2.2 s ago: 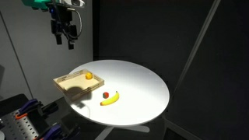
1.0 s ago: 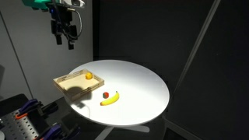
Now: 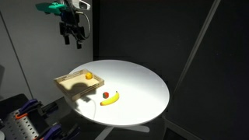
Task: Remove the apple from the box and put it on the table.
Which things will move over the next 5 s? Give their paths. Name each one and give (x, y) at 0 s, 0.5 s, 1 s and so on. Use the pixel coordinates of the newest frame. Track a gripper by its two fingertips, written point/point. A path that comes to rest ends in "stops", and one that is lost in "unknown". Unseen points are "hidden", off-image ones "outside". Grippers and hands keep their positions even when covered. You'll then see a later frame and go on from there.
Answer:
gripper: (79, 49)/(68, 45) (82, 50)/(71, 47) (85, 52)/(75, 49) (86, 52)/(76, 49) (86, 52)/(76, 49) (87, 53)/(77, 50) (87, 54)/(77, 51) (87, 58)/(78, 55) (89, 61)/(80, 58) stops

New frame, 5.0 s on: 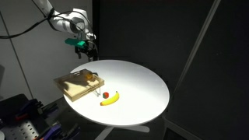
gripper: (89, 61)/(81, 59) (91, 63)/(82, 60) (89, 65)/(82, 62) (90, 68)/(83, 65) (91, 70)/(84, 67) (91, 71)/(84, 68) (91, 73)/(84, 70) (91, 74)/(85, 71) (92, 75)/(85, 72) stops

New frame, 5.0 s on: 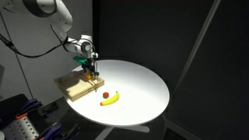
round yellow-orange fruit: (89, 76) (89, 76) (89, 76) (89, 76) (89, 76) (89, 74) (90, 70) (94, 67) (102, 75) (113, 82) (128, 89)
gripper: (92, 75)/(85, 73) (91, 76)/(86, 73) (91, 76)/(86, 73) (92, 76)/(86, 73) (91, 76)/(88, 74) (91, 74)/(87, 73) (92, 69)/(88, 68) (96, 67)/(93, 65) (104, 69)/(100, 67) (109, 72)/(105, 70) (107, 73)/(103, 70)

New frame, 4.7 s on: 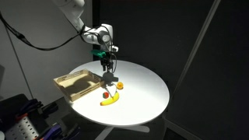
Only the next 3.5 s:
round yellow-orange fruit: (120, 86) (136, 93) (152, 99) (168, 113) hidden hidden hidden hidden
gripper: (108, 73)/(105, 71) (106, 71)/(100, 68) (105, 68)/(98, 65) (100, 63)/(93, 60) (97, 59)/(89, 56) (96, 57)/(88, 53) stops

